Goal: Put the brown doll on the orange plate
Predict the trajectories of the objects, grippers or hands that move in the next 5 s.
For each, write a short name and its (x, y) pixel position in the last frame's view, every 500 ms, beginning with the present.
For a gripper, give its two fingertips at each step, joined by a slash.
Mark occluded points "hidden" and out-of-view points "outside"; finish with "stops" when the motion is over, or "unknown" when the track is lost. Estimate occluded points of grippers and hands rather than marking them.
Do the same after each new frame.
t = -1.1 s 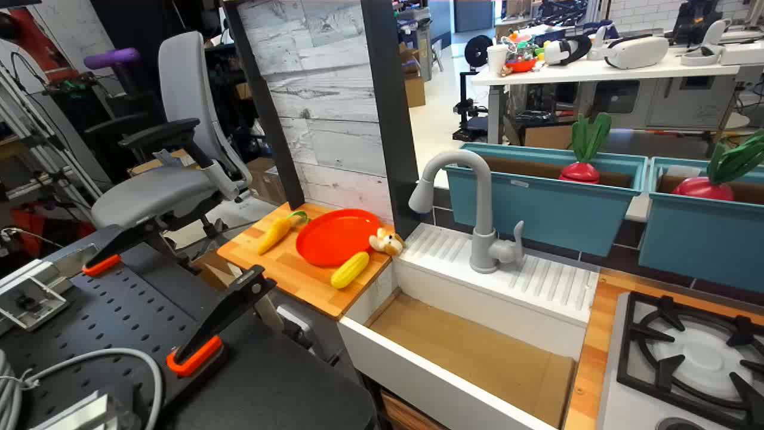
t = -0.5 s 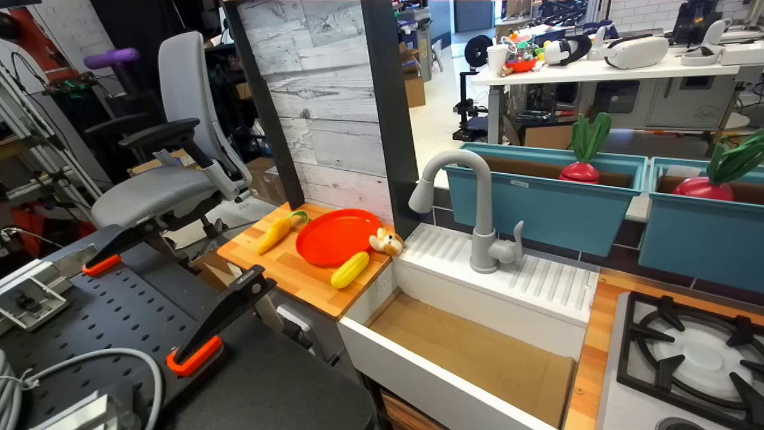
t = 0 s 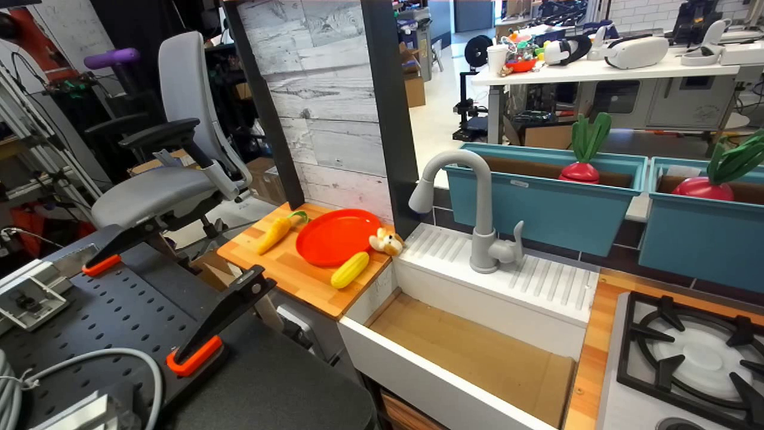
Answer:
gripper: outside outside outside outside outside outside/(211, 4) (307, 119)/(257, 98) (357, 175)/(316, 153) (386, 211)/(349, 191) (391, 234)/(355, 216) (395, 242)/(361, 225)

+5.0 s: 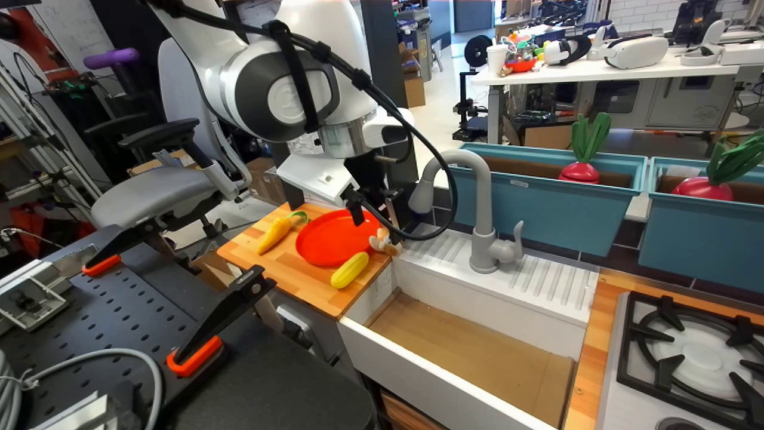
brown and white plush doll: (387, 242) (387, 242) (388, 243) (391, 244) (397, 245) (396, 240) (380, 231) (352, 226) (336, 224) (335, 231) (336, 237)
gripper: (395, 242)/(361, 225) (399, 248)/(365, 232) (406, 255)/(371, 240) (404, 258)/(386, 250) (401, 252)/(398, 251) (400, 249)/(397, 247) (384, 233)/(380, 232) (352, 228)/(349, 227) (335, 225)/(332, 225) (336, 233)/(333, 233) (347, 239)/(330, 238)

